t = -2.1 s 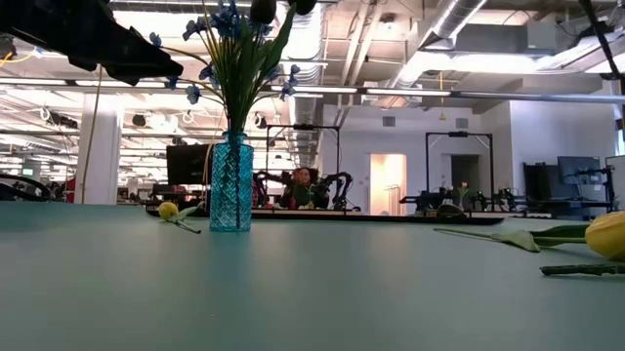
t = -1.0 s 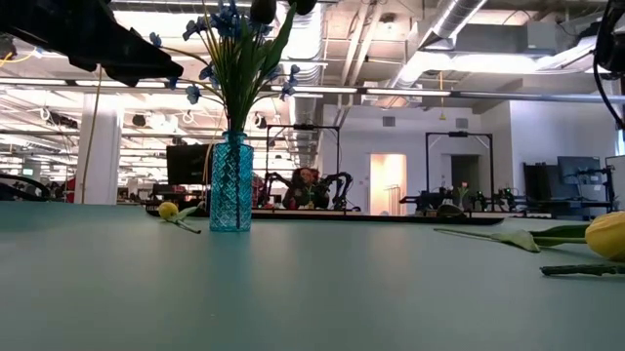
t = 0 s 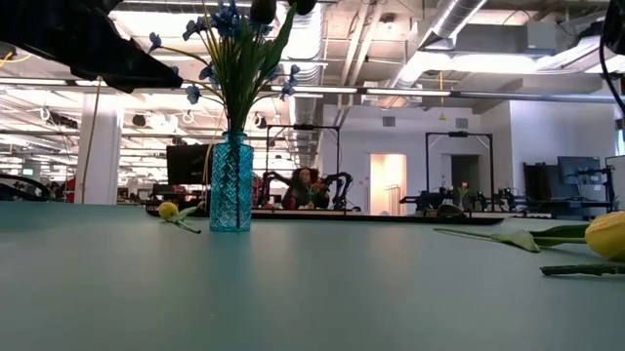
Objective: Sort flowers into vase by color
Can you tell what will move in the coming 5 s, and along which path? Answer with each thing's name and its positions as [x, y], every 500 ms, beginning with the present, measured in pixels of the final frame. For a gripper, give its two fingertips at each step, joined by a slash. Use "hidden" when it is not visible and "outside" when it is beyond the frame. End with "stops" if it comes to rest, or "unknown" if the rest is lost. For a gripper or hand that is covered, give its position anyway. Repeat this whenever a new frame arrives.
yellow flower bunch: hidden [615, 18] [607, 25] [603, 28] stops
robot's left gripper: [182, 83]/[173, 78] [182, 83]/[173, 77] [182, 83]/[173, 77] [182, 82]/[174, 76] [182, 82]/[174, 76] [182, 82]/[174, 76] [181, 81]/[171, 75] [183, 72]/[173, 64] stops

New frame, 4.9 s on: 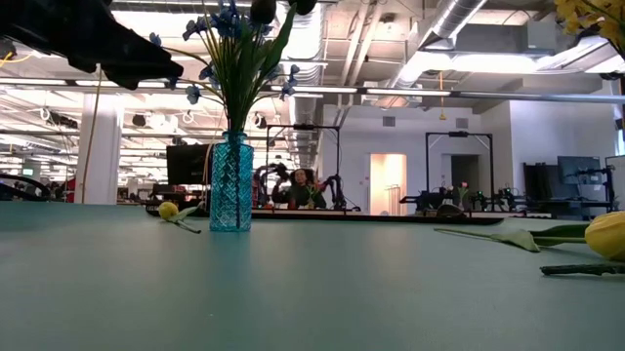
yellow flower bunch with dark stem: [590, 269] [583, 258] hidden hidden hidden hidden hidden hidden hidden hidden hidden

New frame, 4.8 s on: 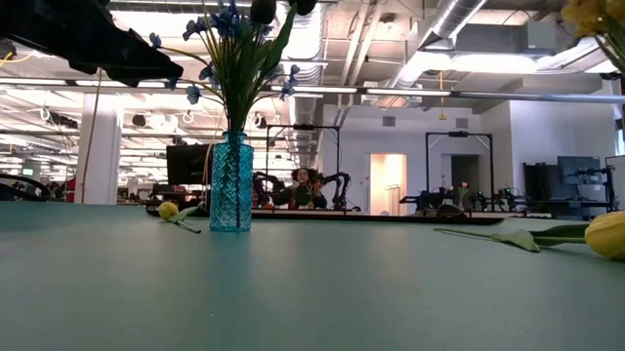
robot's left gripper: [182, 73]/[170, 66] [182, 73]/[170, 67] [182, 74]/[170, 68] [181, 78]/[169, 72] [182, 58]/[168, 48] outside outside outside outside outside outside

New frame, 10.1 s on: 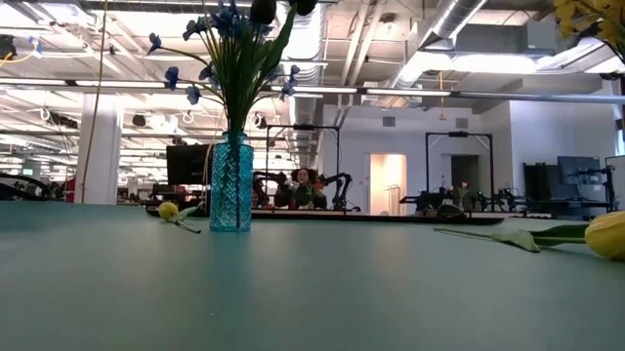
yellow flower bunch: [601, 28] [601, 28] [601, 28] [601, 28] [601, 28] [601, 28] [601, 28] [601, 28] [609, 24] [614, 24] [608, 22]
yellow flower bunch with dark stem: hidden hidden hidden hidden [523, 22] [531, 23] [536, 30] [539, 29] [536, 14] [547, 13] [541, 22]
robot's right gripper: outside outside outside outside [498, 6]/[500, 7] [529, 47]/[531, 48] [556, 64]/[558, 66] [565, 60]/[567, 61] [567, 42]/[569, 45] [570, 34]/[570, 37] [578, 66]/[579, 68]

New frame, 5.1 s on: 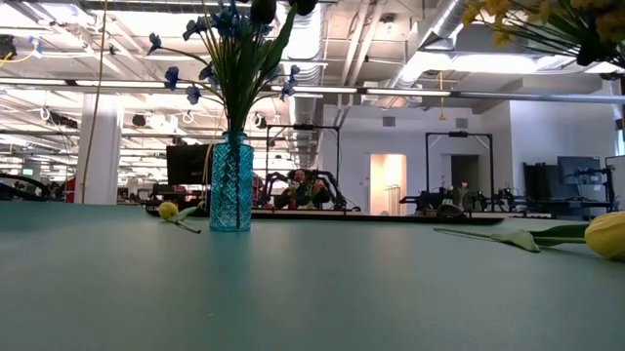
yellow flower bunch with dark stem: [540, 23] [545, 27] [542, 38] [537, 45] stops
robot's left gripper: outside outside outside outside outside outside outside [544, 123]/[574, 139] [513, 150]/[519, 162] [509, 122]/[510, 125] [509, 78]/[509, 78]
robot's right gripper: [580, 65]/[580, 67] [610, 58]/[609, 63] [603, 59]/[603, 69] [603, 58]/[603, 69] [621, 57]/[620, 68] outside/[567, 8] outside outside outside outside outside

